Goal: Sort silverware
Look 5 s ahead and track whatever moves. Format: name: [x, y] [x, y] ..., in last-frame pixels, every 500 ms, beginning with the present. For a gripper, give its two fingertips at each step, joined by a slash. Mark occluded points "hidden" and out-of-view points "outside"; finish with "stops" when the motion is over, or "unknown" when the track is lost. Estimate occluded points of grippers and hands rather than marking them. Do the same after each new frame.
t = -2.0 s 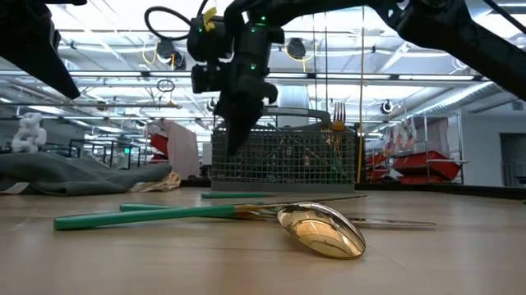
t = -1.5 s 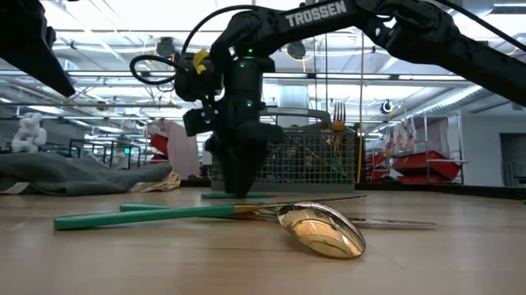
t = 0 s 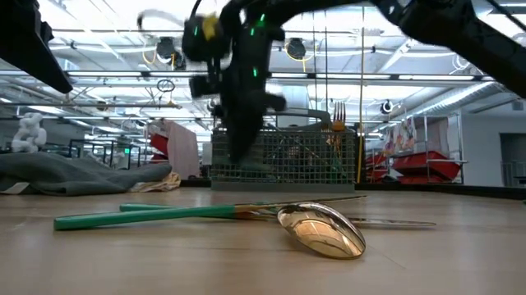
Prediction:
green-handled gold knife: [260, 167] [266, 128] [273, 88] [282, 77] [294, 108] [299, 128] [294, 134] [289, 139] stops
robot's left gripper: [68, 85]/[66, 84] [68, 85]/[66, 84] [66, 95]/[64, 94] [60, 97]/[58, 97] [63, 96]/[61, 95] [67, 93]/[66, 92] [67, 93]/[66, 92] [70, 92]/[69, 90] [72, 90]/[70, 88] [65, 91]/[64, 90] [54, 88]/[51, 86]
robot's right gripper: [235, 162]/[235, 162] [232, 26]/[232, 26] [258, 11]/[258, 11] [272, 47]/[272, 47] [293, 81]/[293, 81] [294, 111]/[294, 111] [293, 108]/[296, 113] [304, 55]/[298, 68] [275, 39]/[257, 66] [235, 126]/[211, 143] [217, 205]/[201, 207]

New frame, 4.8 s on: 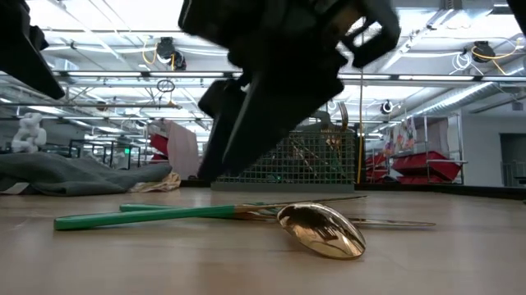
green-handled gold knife: [208, 211] [208, 211] [215, 206] [223, 61] [275, 34] [307, 52] [301, 81] [308, 109] [304, 131] [294, 137] [288, 138]
green-handled gold knife: [276, 216] [263, 211] stops
robot's left gripper: [59, 89]/[57, 88] [49, 86]/[46, 84] [49, 86]/[46, 84] [49, 86]/[46, 84] [49, 86]/[46, 85] [67, 84]/[65, 82] [72, 85]/[70, 83] stops
robot's right gripper: [220, 162]/[200, 173] [219, 239]/[210, 231] [215, 224]/[214, 224] [200, 45]/[200, 45] [284, 8]/[284, 8] [306, 42]/[306, 42] [291, 67]/[291, 67] [302, 99]/[302, 99] [301, 100]/[303, 102] [301, 84]/[301, 87] [297, 94]/[294, 99]

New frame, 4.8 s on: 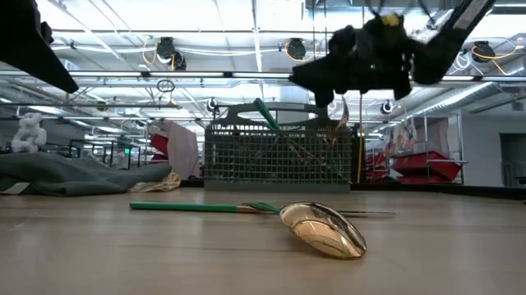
green-handled gold spoon: hidden hidden hidden hidden hidden hidden [362, 71] [328, 61] [295, 91] [288, 106] [272, 142]
robot's right gripper: [290, 69]/[287, 76] [333, 98]/[329, 104] outside outside outside outside [413, 112]/[413, 112] [314, 56]/[314, 56] [293, 91]/[293, 91] [292, 103]/[292, 103] [283, 108]/[274, 102]

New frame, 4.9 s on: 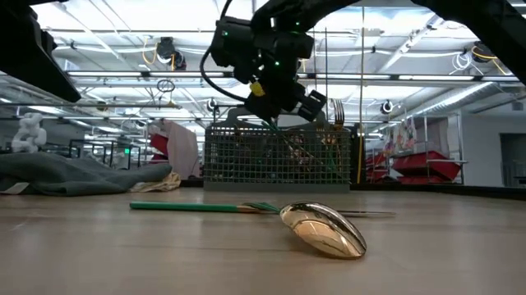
green-handled gold knife: [261, 210] [261, 210] [261, 210] [261, 210] [261, 210] [261, 210] [261, 210] [261, 210] [259, 210] [233, 211] [214, 211]
green-handled gold spoon: [309, 228] [309, 228] [309, 228] [309, 228] [309, 228] [309, 228] [295, 228] [291, 229] [288, 229] [283, 234] [319, 227]
robot's left gripper: [77, 93]/[75, 92] [76, 93]/[74, 92] [74, 95]/[71, 94] [73, 95]/[70, 95] [66, 97]/[64, 96] [53, 101]/[50, 100] [26, 100]/[20, 99] [20, 101]/[13, 100] [22, 101]/[15, 100] [24, 100]/[17, 99] [30, 98]/[23, 97]
robot's right gripper: [283, 108]/[277, 104] [285, 94]/[274, 83] [303, 23]/[302, 6] [383, 30]/[386, 35] [387, 127]/[382, 137] [279, 182]/[298, 190] [238, 217]/[266, 218] [246, 180]/[274, 185] [249, 211]/[278, 213] [233, 208]/[264, 213] [289, 213]/[303, 206]

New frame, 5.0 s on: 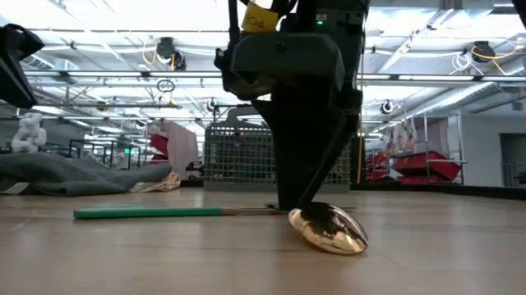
green-handled gold knife: [214, 211] [214, 211] [214, 211] [214, 211] [225, 208] [236, 204] [245, 202] [245, 202] [245, 202] [246, 200] [247, 197]
green-handled gold spoon: [319, 227] [309, 223] [309, 223] [309, 223] [302, 221] [295, 218] [289, 217] [290, 219] stops
robot's right gripper: [289, 213]/[303, 206] [249, 134]/[259, 138] [200, 144]/[200, 142] [212, 216]/[208, 206] [251, 261]/[249, 258] [237, 211]/[237, 210] [212, 153]/[212, 153] [257, 183]/[255, 181] [238, 185]/[233, 179] [260, 232]/[255, 227] [266, 225]/[266, 224]

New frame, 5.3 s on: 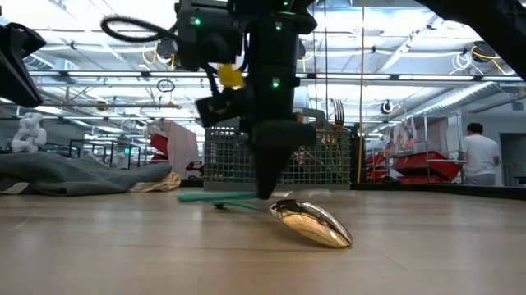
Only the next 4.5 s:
green-handled gold knife: [248, 195] [243, 137] [237, 79] [242, 51] [263, 67] [275, 98] [261, 132] [242, 135] stops
robot's left gripper: [36, 97]/[30, 97] [36, 97]/[30, 97] [37, 97]/[31, 96] [41, 95]/[36, 94] [43, 96]/[38, 96] [50, 93]/[45, 92] stops
robot's right gripper: [264, 195]/[264, 195] [246, 141]/[246, 141] [240, 51]/[240, 51] [228, 49]/[228, 49] [259, 55]/[259, 55] [278, 79]/[278, 80] [280, 88]/[280, 88] [261, 78]/[264, 79] [216, 113]/[222, 112] [219, 120]/[219, 120]

